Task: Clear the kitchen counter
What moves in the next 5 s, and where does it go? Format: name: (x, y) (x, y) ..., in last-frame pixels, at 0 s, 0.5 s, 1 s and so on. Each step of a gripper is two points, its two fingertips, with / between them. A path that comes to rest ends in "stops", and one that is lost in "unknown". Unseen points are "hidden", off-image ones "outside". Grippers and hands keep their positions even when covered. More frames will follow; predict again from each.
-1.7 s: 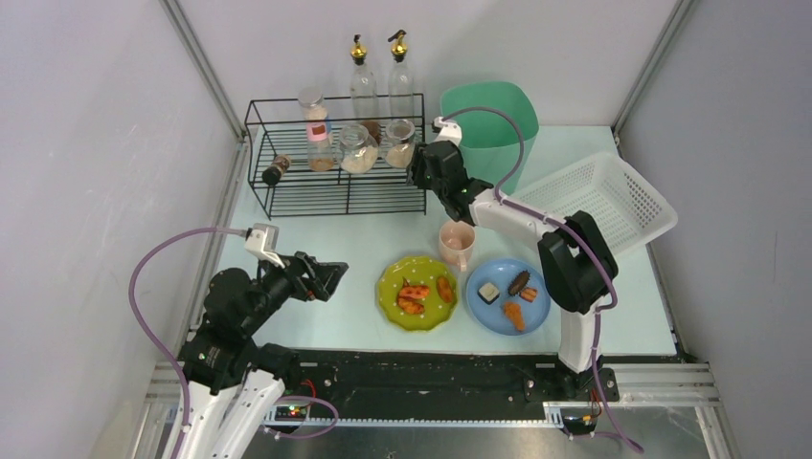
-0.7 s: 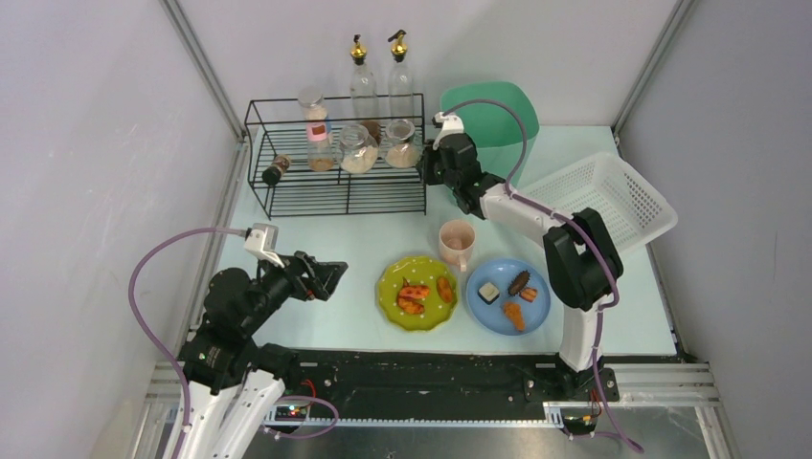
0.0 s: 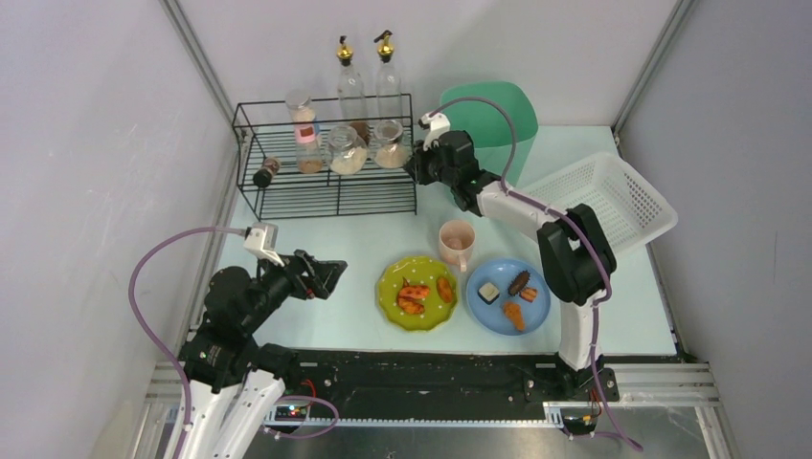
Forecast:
black wire rack with bottles and jars: (326, 157) (315, 161) (306, 165) stops
glass jar of grains: (390, 145) (378, 149) (369, 154) stops
robot's right gripper: (404, 169)/(409, 168) (386, 173)/(391, 171) (379, 184)/(392, 177) (387, 216)/(409, 206) (402, 205)/(437, 191) (465, 162)/(505, 162) (452, 143)/(491, 134) (435, 142)/(472, 127) (454, 182)/(492, 172) (430, 237)/(457, 226) (432, 246)/(453, 239)

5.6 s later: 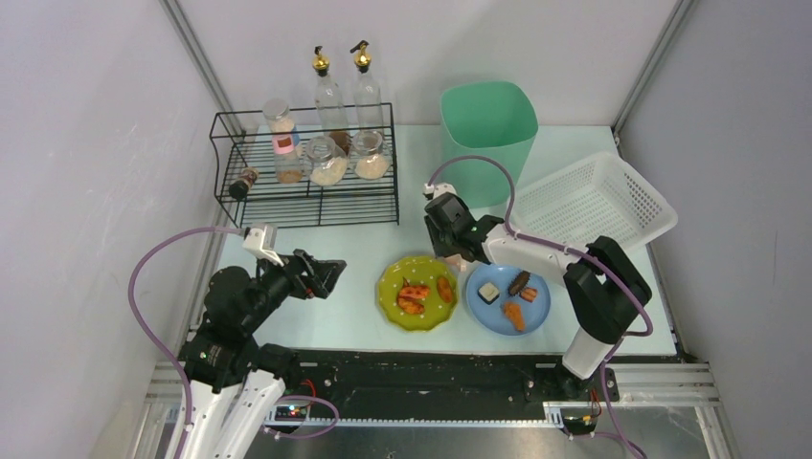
pink mug: (457, 245) (456, 247) (461, 246) (525, 225) (593, 204) (594, 197) (597, 192) (602, 190) stops
robot's right gripper: (437, 247)/(446, 244) (443, 244)/(444, 244) (448, 237)/(448, 236) (523, 211)/(523, 211) (587, 192)/(588, 192) (595, 188)/(595, 188) (585, 189)/(585, 189) (591, 185)/(592, 185) (579, 188)/(612, 180) (578, 150)/(618, 143) (496, 164)/(538, 154)

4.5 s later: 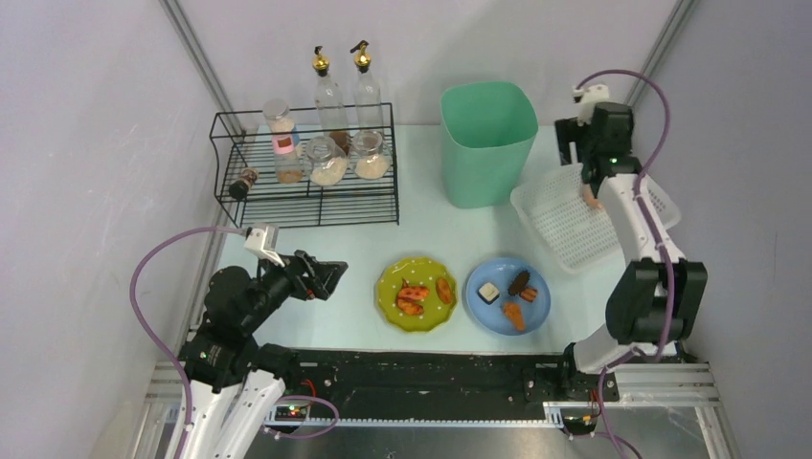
blue plate: (507, 297) (507, 297) (507, 297) (507, 297) (507, 297) (507, 297) (507, 297) (504, 291) (501, 285) (499, 270) (490, 209)
black and white sushi piece: (488, 292) (488, 292) (488, 292) (488, 292) (488, 292) (488, 292) (488, 292) (486, 286) (483, 279) (480, 264) (468, 207)
orange fried drumstick: (513, 314) (513, 314) (513, 314) (513, 314) (513, 314) (513, 314) (513, 314) (509, 308) (505, 302) (504, 288) (497, 228)
dark brown oblong food piece: (518, 283) (518, 283) (518, 283) hidden (518, 283) (518, 283) (518, 283) (516, 278) (515, 272) (511, 255) (501, 196)
small reddish meat piece: (528, 294) (528, 294) (528, 294) hidden (528, 294) (528, 294) (528, 294) (525, 290) (524, 285) (521, 268) (513, 211)
robot's right gripper: (572, 148)/(612, 140) (490, 167)/(531, 155) (454, 238)/(479, 222) (446, 271)/(475, 261) (513, 282)/(542, 294) (542, 292)/(561, 309) (538, 305)/(554, 320) (536, 309)/(541, 315) (537, 308)/(537, 308) (535, 293)/(535, 293) (530, 235)/(530, 235)

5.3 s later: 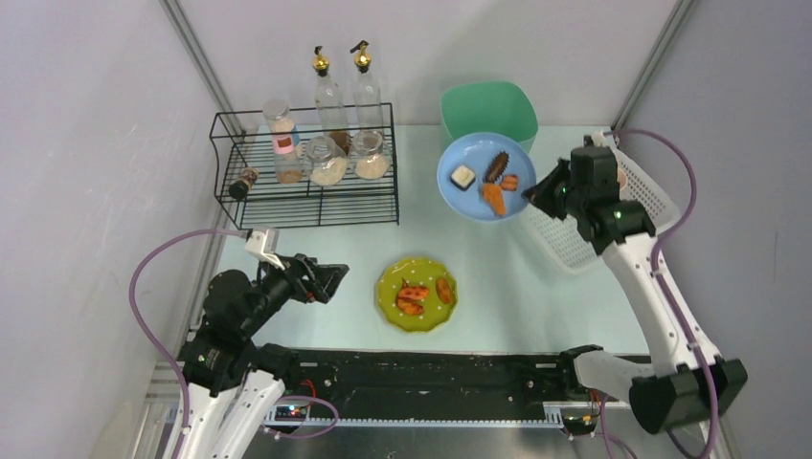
blue plate: (486, 177) (490, 109) (499, 87) (506, 88) (499, 77) (503, 52) (507, 45) (511, 57) (536, 112) (561, 167) (576, 208)
black and white sushi piece: (462, 177) (467, 114) (477, 98) (485, 105) (483, 106) hidden hidden hidden hidden hidden hidden
orange fried drumstick: (494, 198) (494, 133) (496, 113) (498, 118) (494, 118) hidden hidden hidden hidden hidden hidden
dark brown oblong food piece: (496, 166) (503, 107) (510, 94) (512, 103) (501, 104) hidden hidden hidden hidden hidden hidden
small reddish meat piece: (509, 183) (513, 126) (517, 109) (519, 115) hidden hidden hidden hidden hidden hidden hidden
robot's right gripper: (527, 195)/(527, 195) (529, 119)/(529, 119) (543, 109)/(543, 109) (545, 103)/(545, 103) (533, 82)/(533, 82) (539, 55)/(539, 55) (535, 61)/(535, 61) (567, 48)/(567, 48) (635, 88)/(635, 88) (614, 197)/(614, 197) (612, 233)/(612, 233)

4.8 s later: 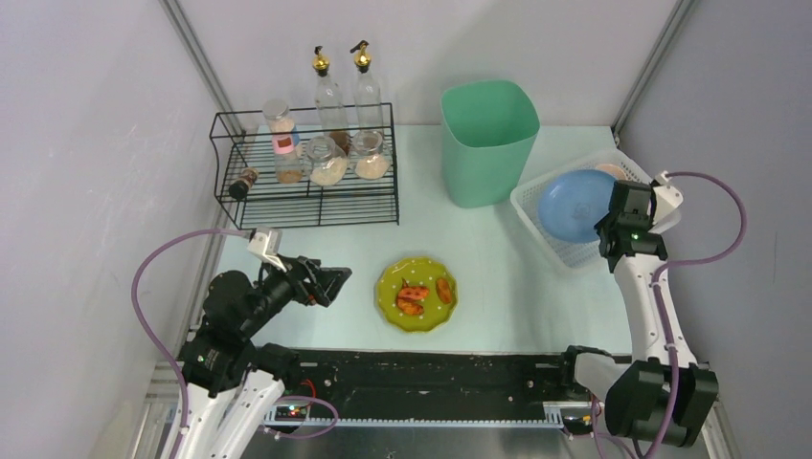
blue plate: (579, 205) (568, 213) (566, 223) stops
robot's right gripper: (615, 229)/(615, 229) (603, 234)/(603, 234) (591, 231)/(601, 241) (585, 230)/(600, 242) (589, 223)/(608, 235) (515, 226)/(536, 229) (461, 276)/(479, 275) (450, 290)/(463, 289) (449, 295)/(458, 295) (454, 290)/(464, 290) (453, 290)/(463, 290)

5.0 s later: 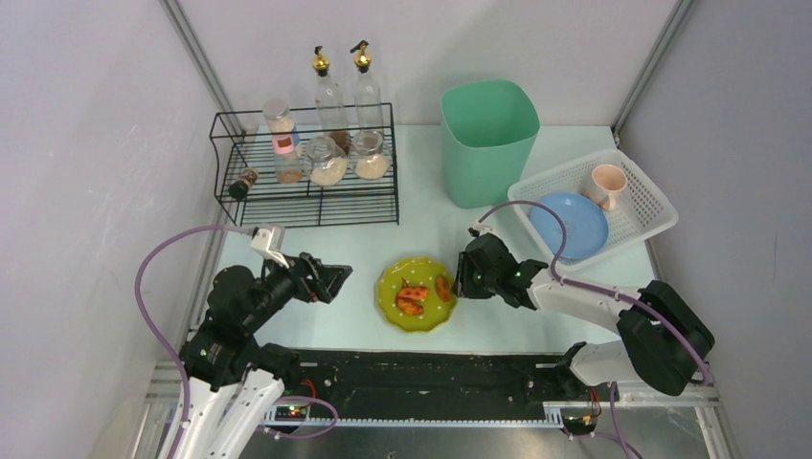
green scalloped plate with food: (416, 293) (416, 293) (408, 295) (410, 300) (424, 293) (431, 285) (424, 279) (416, 280) (412, 283) stops
robot's left gripper: (322, 260)/(350, 266) (322, 260)/(350, 266) (322, 260)/(350, 266) (322, 260)/(350, 266) (322, 260)/(350, 266) (322, 260)/(350, 266) (341, 272)/(366, 271) (359, 288)/(378, 284) (368, 289)/(379, 286) (374, 286)/(377, 285) (376, 286)/(378, 285)
robot's right gripper: (453, 290)/(464, 290) (453, 291)/(460, 292) (443, 288)/(445, 288) (443, 289)/(443, 289) (461, 287)/(461, 287) (474, 277)/(474, 277) (465, 264)/(465, 264) (455, 266)/(455, 266) (449, 268)/(449, 268) stops

